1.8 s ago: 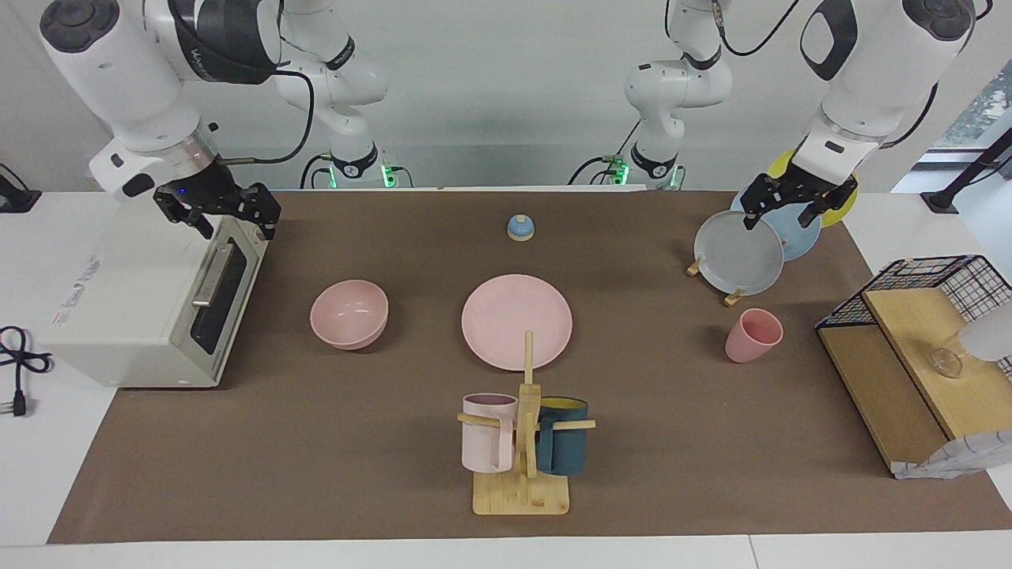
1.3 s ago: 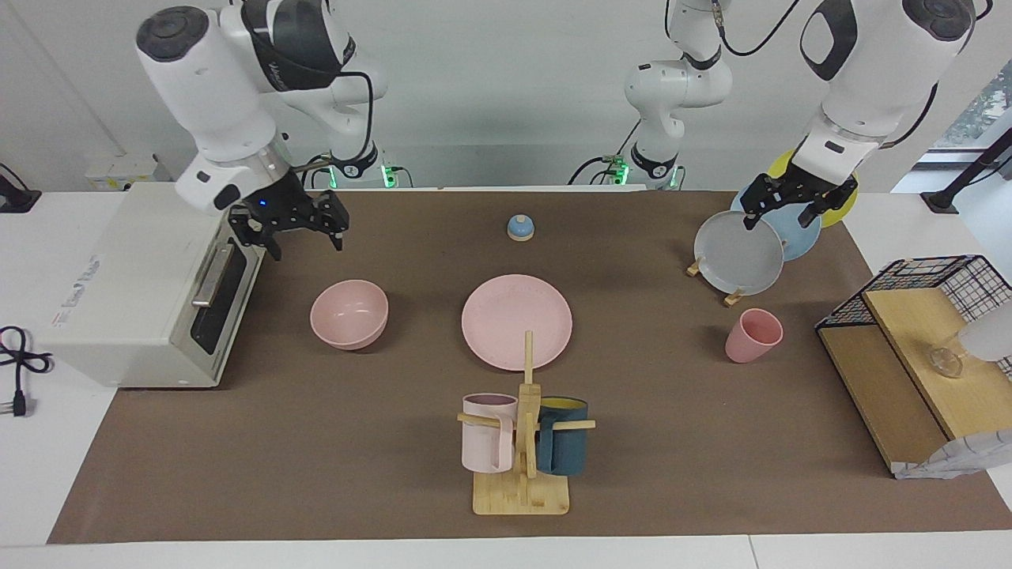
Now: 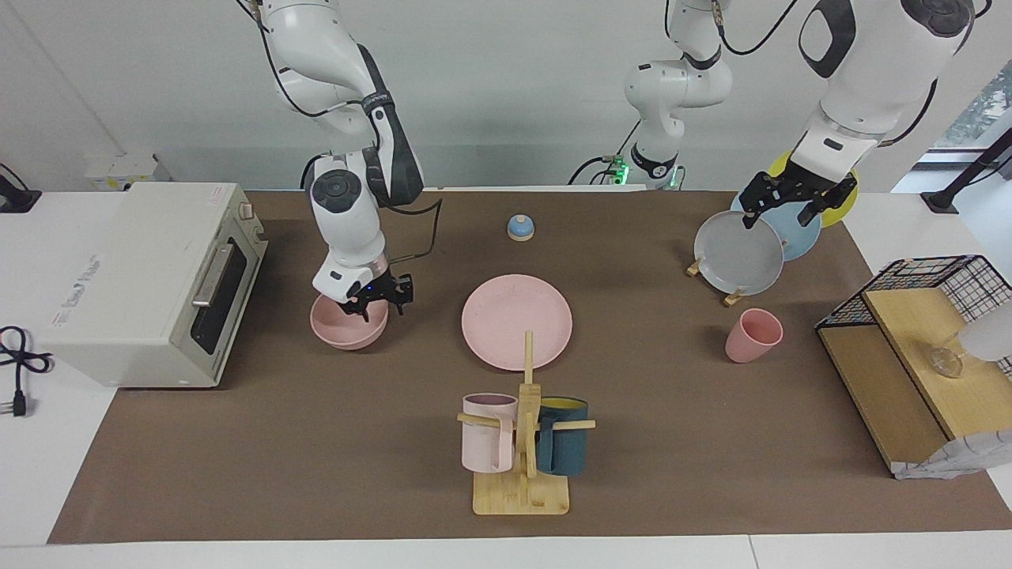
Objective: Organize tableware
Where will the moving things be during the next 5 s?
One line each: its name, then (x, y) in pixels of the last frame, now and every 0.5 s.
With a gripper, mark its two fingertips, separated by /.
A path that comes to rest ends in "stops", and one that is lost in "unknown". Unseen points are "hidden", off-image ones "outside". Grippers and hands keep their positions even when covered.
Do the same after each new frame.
pink bowl: (349, 315) (406, 296) (463, 282) (509, 299) stops
pink handleless cup: (754, 335) (754, 335) (754, 335) (754, 335) (754, 335) (755, 336) (758, 338) (743, 318) (664, 296) (568, 285) (523, 284)
robot's left gripper: (751, 224)/(802, 222) (753, 237)/(804, 234) (740, 317)/(786, 313) (740, 333)/(783, 328) (726, 332)/(769, 327) (721, 336)/(756, 333) (739, 337)/(741, 337) (742, 322)/(744, 322) (650, 298)/(652, 298) (526, 281)/(528, 281) (501, 291)/(503, 290)
robot's right gripper: (367, 319)/(399, 313) (404, 310)/(406, 310) (508, 278)/(510, 277) (541, 304)/(543, 304) (545, 305)/(547, 305) (541, 304)/(553, 303) (507, 291)/(542, 290) (306, 254)/(366, 249) (244, 222)/(303, 220) (214, 222)/(274, 217) (208, 229)/(267, 225)

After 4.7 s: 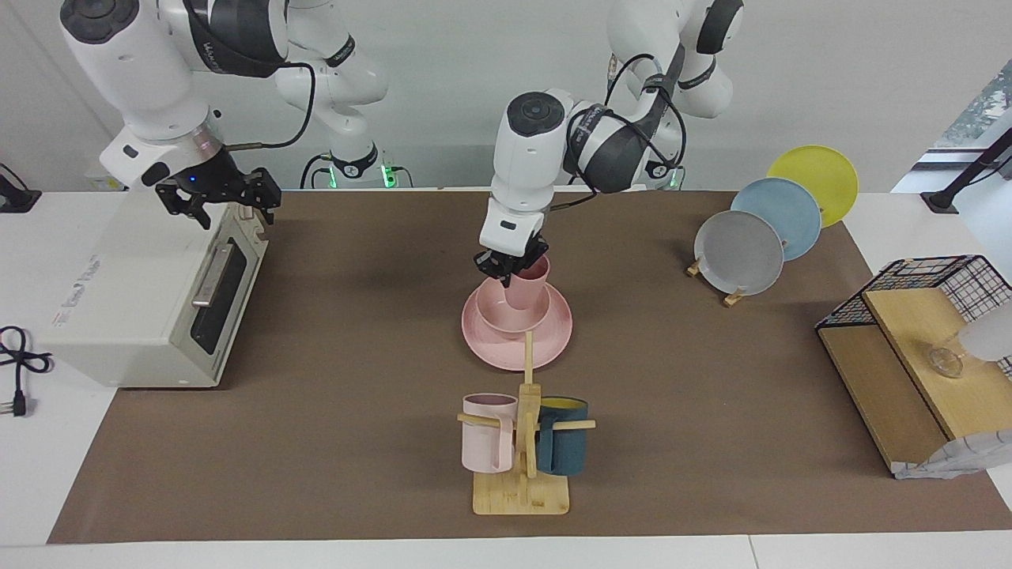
pink handleless cup: (527, 281) (519, 287) (514, 293) stops
robot's left gripper: (505, 287)/(507, 286) (499, 293)/(500, 292) (494, 300)/(496, 299) (494, 304)/(496, 303) (488, 307)/(501, 302) (483, 307)/(522, 291) (566, 294)/(604, 274) (693, 291)/(734, 273) (754, 271)/(799, 260) (746, 238)/(793, 231) (737, 220)/(784, 213)

